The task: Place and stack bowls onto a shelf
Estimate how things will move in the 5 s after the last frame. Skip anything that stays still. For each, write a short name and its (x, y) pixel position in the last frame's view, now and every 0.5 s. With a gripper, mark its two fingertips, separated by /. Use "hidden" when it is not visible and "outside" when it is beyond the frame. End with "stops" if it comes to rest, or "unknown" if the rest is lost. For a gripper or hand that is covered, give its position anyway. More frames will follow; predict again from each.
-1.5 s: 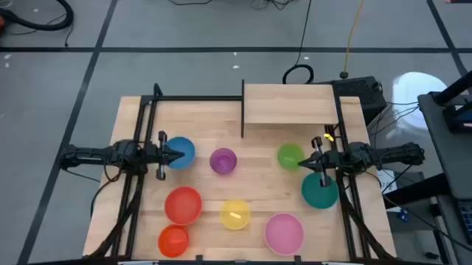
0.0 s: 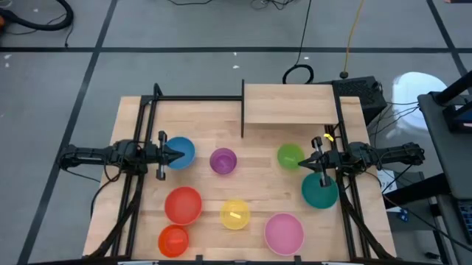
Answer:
robot's left gripper: (185, 155)/(185, 155) (185, 155)/(185, 155) (185, 155)/(185, 155) (185, 155)/(185, 155) (185, 155)/(185, 155) (185, 154)/(185, 154) (185, 154)/(185, 154) (185, 154)/(185, 154) (184, 149)/(184, 149) (174, 137)/(174, 137) (171, 127)/(171, 127)

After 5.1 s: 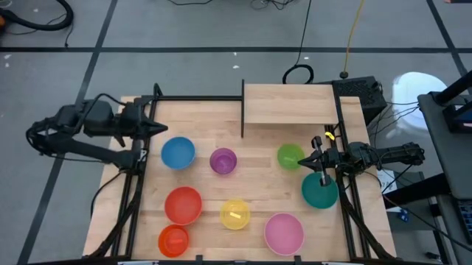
translucent purple bowl: (223, 160) (223, 160) (223, 160) (223, 160) (223, 160) (224, 160) (226, 160) (237, 147) (249, 135) (253, 102) (260, 85)
robot's left gripper: (171, 128)/(171, 128) (178, 146)/(178, 146) (199, 154)/(199, 155) (211, 161)/(210, 165) (221, 170)/(217, 178) (221, 169)/(218, 176) (222, 173)/(222, 173) (232, 166)/(232, 166) (243, 147)/(243, 147) (249, 114)/(249, 115) (259, 101)/(259, 101)

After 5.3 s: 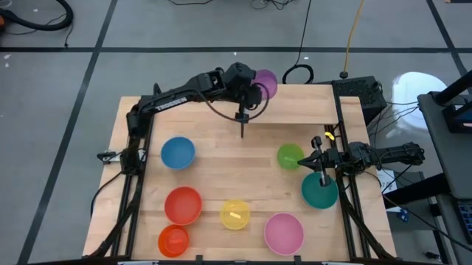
translucent purple bowl: (263, 85) (261, 92) (261, 97) stops
robot's left gripper: (260, 100)/(260, 100) (258, 104)/(258, 105) (257, 106)/(257, 109) (256, 103)/(255, 110) (250, 119)/(250, 128) (250, 154)/(250, 164) (240, 166)/(240, 176) stops
robot's right gripper: (298, 163)/(298, 163) (298, 163)/(298, 163) (298, 163)/(298, 163) (298, 163)/(298, 163) (298, 161)/(298, 161) (293, 163)/(293, 163) (284, 179)/(284, 179) (290, 196)/(290, 196) (306, 217)/(308, 211) (309, 212)/(311, 204) (310, 206)/(311, 204)

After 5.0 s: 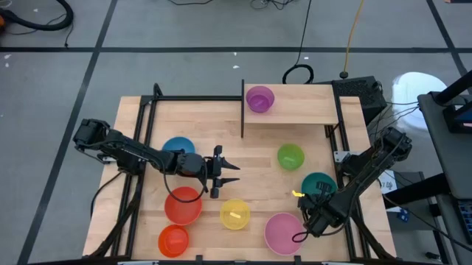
teal bowl: (319, 190) (315, 182) (312, 163) (303, 131) (302, 112) (308, 104) (314, 96) stops
robot's right gripper: (310, 206)/(311, 204) (306, 201)/(307, 201) (305, 178)/(305, 178) (293, 148)/(293, 148) (297, 119)/(297, 119) (307, 103)/(307, 103) (307, 107)/(307, 107) (305, 111)/(306, 110) (306, 109)/(306, 108) (305, 107)/(306, 106) (305, 108)/(309, 103)

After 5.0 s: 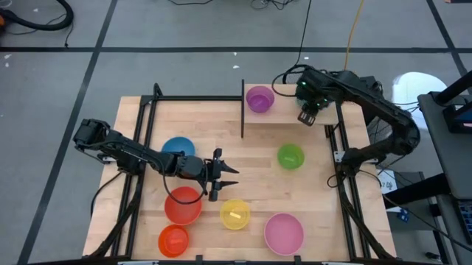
translucent yellow bowl: (235, 214) (235, 214) (235, 214) (235, 214) (235, 214) (235, 214) (235, 214) (235, 214) (233, 208) (238, 190) (245, 163)
robot's left gripper: (239, 173)/(238, 183) (239, 171)/(238, 180) (238, 170)/(238, 179) (230, 183)/(228, 191) (215, 187)/(213, 196) (217, 198)/(213, 206) (224, 213)/(218, 220) (224, 215)/(218, 220) (223, 215)/(223, 215) (228, 202)/(227, 202) (234, 173)/(234, 173)
robot's right gripper: (305, 108)/(309, 103) (300, 122)/(304, 115) (274, 152)/(277, 144) (267, 181)/(268, 173) (269, 187)/(270, 179) (265, 191)/(266, 184) stops

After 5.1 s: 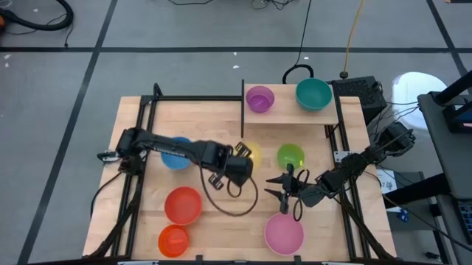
translucent yellow bowl: (247, 156) (255, 120) (261, 92) (260, 82) (261, 89) (261, 96) stops
robot's left gripper: (238, 166)/(237, 167) (247, 132)/(247, 132) (256, 106)/(255, 106) (255, 97)/(255, 98) (256, 102)/(256, 103) (254, 106)/(253, 108) (255, 100)/(253, 107) (243, 109)/(241, 117) (235, 143)/(233, 152) (232, 162)/(230, 171) (231, 168)/(230, 177)
robot's right gripper: (264, 189)/(265, 181) (264, 189)/(265, 181) (264, 189)/(265, 181) (264, 187)/(266, 180) (263, 188)/(265, 180) (264, 188)/(265, 180) (263, 188)/(265, 180) (264, 189)/(266, 181) (265, 196)/(265, 188) (262, 206)/(262, 198) (279, 227)/(278, 217)

